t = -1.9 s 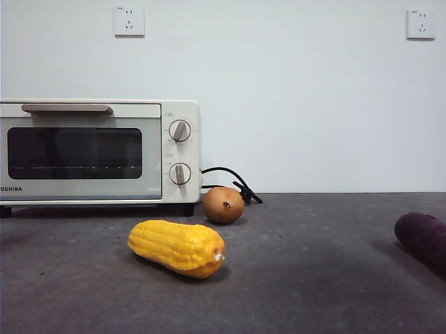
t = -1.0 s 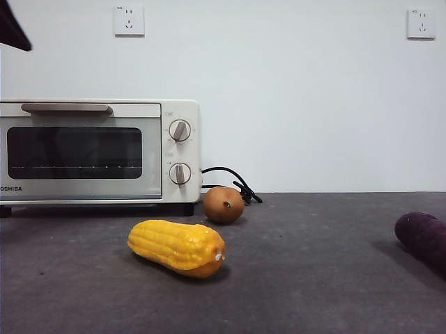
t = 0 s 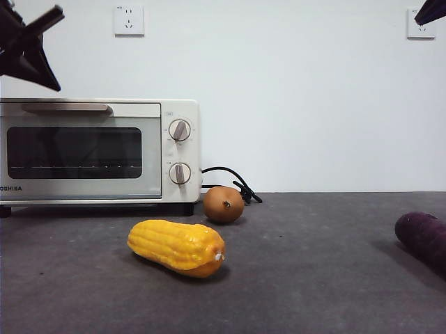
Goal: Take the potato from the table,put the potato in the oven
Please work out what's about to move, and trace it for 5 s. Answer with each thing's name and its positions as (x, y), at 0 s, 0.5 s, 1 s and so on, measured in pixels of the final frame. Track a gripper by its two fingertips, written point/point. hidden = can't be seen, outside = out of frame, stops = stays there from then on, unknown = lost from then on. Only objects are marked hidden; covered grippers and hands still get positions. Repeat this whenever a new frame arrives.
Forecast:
oven door: (80, 152) (80, 152) (80, 152) (80, 152) (79, 152) (79, 152) (79, 152) (77, 178) (76, 187) (74, 198) (72, 207)
left gripper: (59, 90)/(60, 88) (51, 98)/(53, 96) (45, 103)/(47, 102) (41, 104)/(43, 103) (36, 107)/(39, 105) (32, 112)/(34, 110) (33, 115)/(35, 113) (12, 172)/(14, 170) (5, 194)/(8, 193) (6, 192)/(10, 190) (23, 144)/(27, 143)
right gripper: (415, 19)/(420, 25) (415, 20)/(420, 25) (417, 22)/(422, 27) (421, 26)/(427, 31) (430, 21)/(436, 26) outside outside outside outside outside outside

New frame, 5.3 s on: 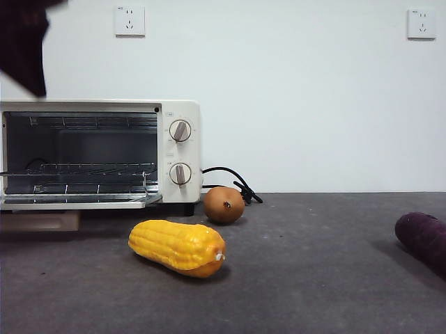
brown potato: (224, 205) (224, 205) (224, 205) (224, 205) (224, 205) (228, 205) (164, 165) (82, 113) (43, 83) (71, 110) (86, 132)
right gripper: outside (211, 8)/(268, 61) (205, 68)/(262, 97) (204, 138)/(259, 147) (208, 192)/(259, 191) (211, 210)/(249, 210) (145, 164)/(190, 174) (60, 104)/(115, 128) (17, 79)/(71, 99) (50, 111)/(96, 121) (66, 135)/(109, 142)

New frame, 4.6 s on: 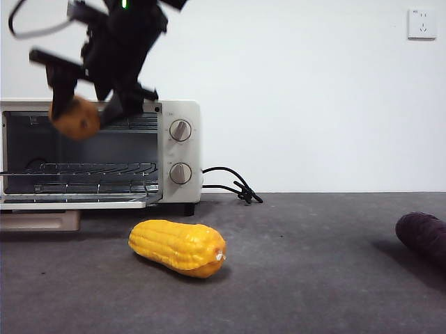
brown potato: (75, 118) (89, 137) (101, 151) (96, 152) (91, 155) stops
right gripper: (54, 120)/(99, 128) (70, 140)/(111, 146) (82, 155)/(121, 160) (75, 150)/(125, 157) (53, 134)/(117, 146) (74, 108)/(134, 115) outside outside outside outside outside

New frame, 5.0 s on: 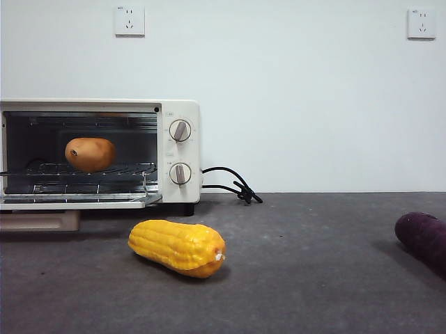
oven door: (72, 207) (74, 194) (76, 181) (77, 167) (79, 156) (81, 152) stops
brown potato: (91, 155) (93, 151) (95, 147) (97, 145) (103, 147) (107, 150) stops
left gripper: outside outside outside outside outside (21, 97)/(22, 96) (58, 75)/(59, 73) (85, 37)/(86, 34) outside outside outside

